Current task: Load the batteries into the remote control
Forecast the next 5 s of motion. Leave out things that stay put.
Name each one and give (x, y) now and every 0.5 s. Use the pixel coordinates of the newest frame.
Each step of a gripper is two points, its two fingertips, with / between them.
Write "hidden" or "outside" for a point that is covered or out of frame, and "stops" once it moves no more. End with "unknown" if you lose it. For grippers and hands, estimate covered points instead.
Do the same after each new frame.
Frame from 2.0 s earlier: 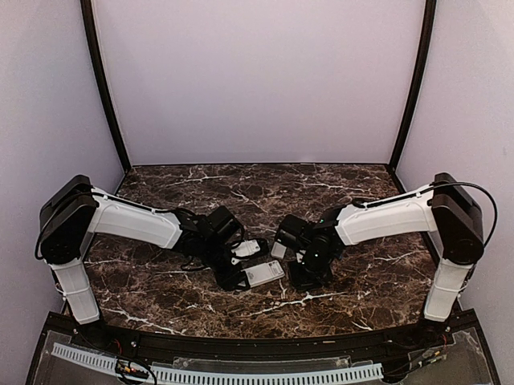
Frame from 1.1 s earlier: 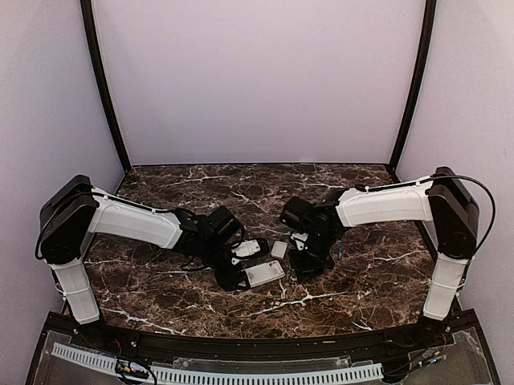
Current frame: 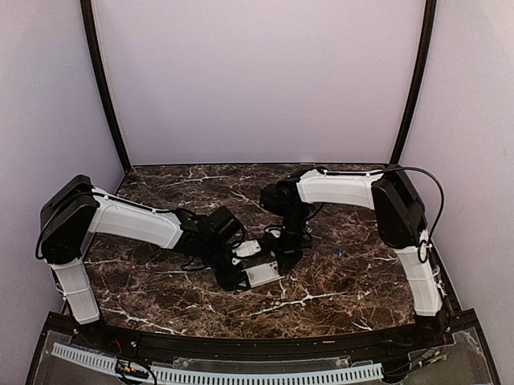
white remote control: (261, 275) (261, 275) (261, 275) (263, 275) (265, 274) (265, 274) (268, 275) (277, 279) (282, 280) stops
dark battery: (279, 270) (279, 270) (279, 270) (284, 265) (294, 258) (297, 261) (299, 265) (301, 272) (301, 276) stops
robot's left gripper: (243, 274)/(249, 288) (243, 274)/(249, 288) (243, 274)/(249, 288) (243, 274)/(250, 288) (247, 273)/(253, 289) (245, 270)/(254, 297) (242, 274)/(248, 288) (257, 277)/(262, 292) stops
robot's right gripper: (282, 274)/(284, 274) (281, 274)/(283, 274) (280, 274)/(282, 273) (281, 271)/(283, 270) (302, 265)/(304, 264) (302, 265)/(304, 265) (298, 264)/(300, 263) (302, 275)/(304, 275) (303, 281)/(304, 281) (300, 281)/(302, 281) (299, 279)/(300, 279)

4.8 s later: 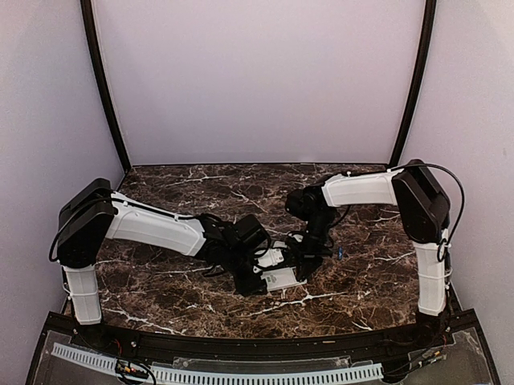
robot's right gripper: (299, 279)/(301, 279) (297, 277)/(299, 277) (297, 277)/(299, 277) (297, 278)/(299, 278) (294, 274)/(298, 273) (290, 269)/(297, 268) (290, 266)/(300, 265) (297, 262)/(301, 262) (298, 269)/(302, 269) (301, 275)/(301, 275) (300, 273)/(300, 273)

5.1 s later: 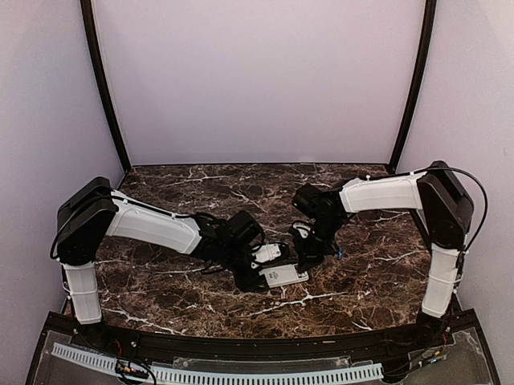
blue battery: (340, 253) (340, 253) (340, 253) (338, 253) (330, 253) (313, 249) (302, 268) (302, 267) (302, 270) stops
robot's right gripper: (299, 271)/(300, 271) (330, 236)/(337, 236) (338, 244)/(346, 244) (334, 249)/(340, 249) (336, 250)/(338, 249) (308, 241)/(310, 241) (299, 259)/(300, 259) (299, 258)/(300, 257) (299, 264)/(300, 264) stops

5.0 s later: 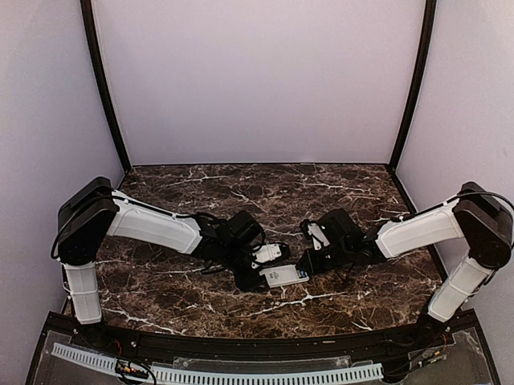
robot's left gripper: (261, 272)/(267, 288) (262, 272)/(267, 288) (262, 272)/(267, 288) (262, 272)/(267, 288) (262, 272)/(267, 288) (262, 272)/(267, 288) (262, 271)/(268, 287) (262, 270)/(268, 288) (266, 263)/(275, 287) (270, 267)/(277, 284) (270, 267)/(277, 284)

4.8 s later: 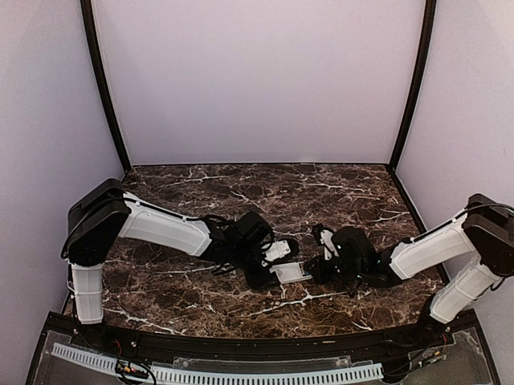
robot's right gripper: (305, 266)/(307, 266) (302, 265)/(304, 264) (305, 268)/(306, 268) (304, 265)/(308, 263) (302, 253)/(308, 251) (304, 263)/(307, 262) (304, 266)/(308, 265) (305, 267)/(307, 267) (306, 269)/(306, 269) (305, 262)/(305, 262) (310, 275)/(310, 275)

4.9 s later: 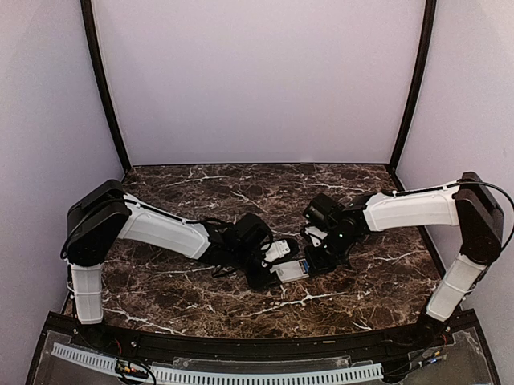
blue battery: (306, 267) (306, 267) (316, 265) (356, 258) (367, 260) (367, 261) (360, 264) (338, 207) (329, 188) (323, 172) (320, 161)
robot's right gripper: (310, 274)/(311, 274) (306, 260)/(307, 260) (306, 269)/(306, 269) (308, 253)/(311, 253) (362, 255)/(381, 257) (363, 255)/(369, 256) (358, 260)/(360, 260) (331, 197)/(331, 196) (329, 185)/(329, 183) (321, 173)/(321, 172) (318, 159)/(318, 158)

